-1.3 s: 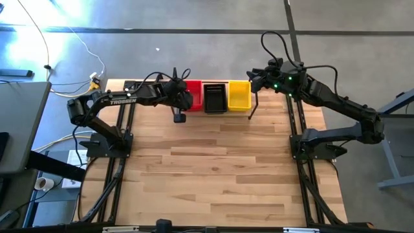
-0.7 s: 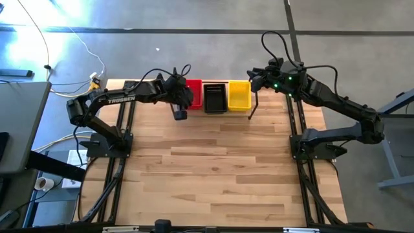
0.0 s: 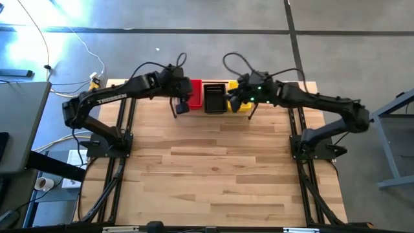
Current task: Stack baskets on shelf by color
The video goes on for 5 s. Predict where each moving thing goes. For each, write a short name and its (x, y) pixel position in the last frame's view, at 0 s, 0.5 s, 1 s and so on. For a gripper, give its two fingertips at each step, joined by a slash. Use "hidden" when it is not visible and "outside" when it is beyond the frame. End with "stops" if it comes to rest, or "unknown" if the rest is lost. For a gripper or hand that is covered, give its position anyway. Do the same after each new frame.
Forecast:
robot's left gripper: (193, 91)/(194, 96) (181, 75)/(183, 80) (179, 74)/(181, 79) (177, 77)/(179, 82) (177, 77)/(179, 82) (178, 79)/(180, 84) (183, 97)/(183, 102) (175, 108)/(175, 112) (169, 122)/(168, 126) (165, 126)/(165, 131) (164, 127)/(163, 131)
robot's right gripper: (224, 95)/(227, 92) (213, 115)/(216, 111) (209, 120)/(213, 116) (208, 115)/(212, 112) (208, 113)/(212, 110) (220, 108)/(225, 105) (234, 106)/(238, 102) (253, 97)/(257, 91) (266, 107)/(269, 103) (271, 111)/(273, 106) (261, 119)/(263, 115)

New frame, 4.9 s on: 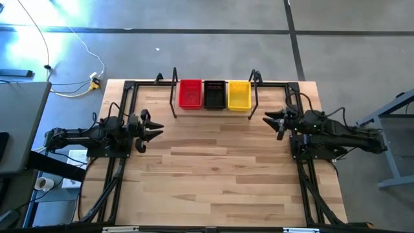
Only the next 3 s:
robot's right gripper: (263, 118)/(265, 114) (257, 123)/(258, 119) (256, 126)/(257, 121) stops

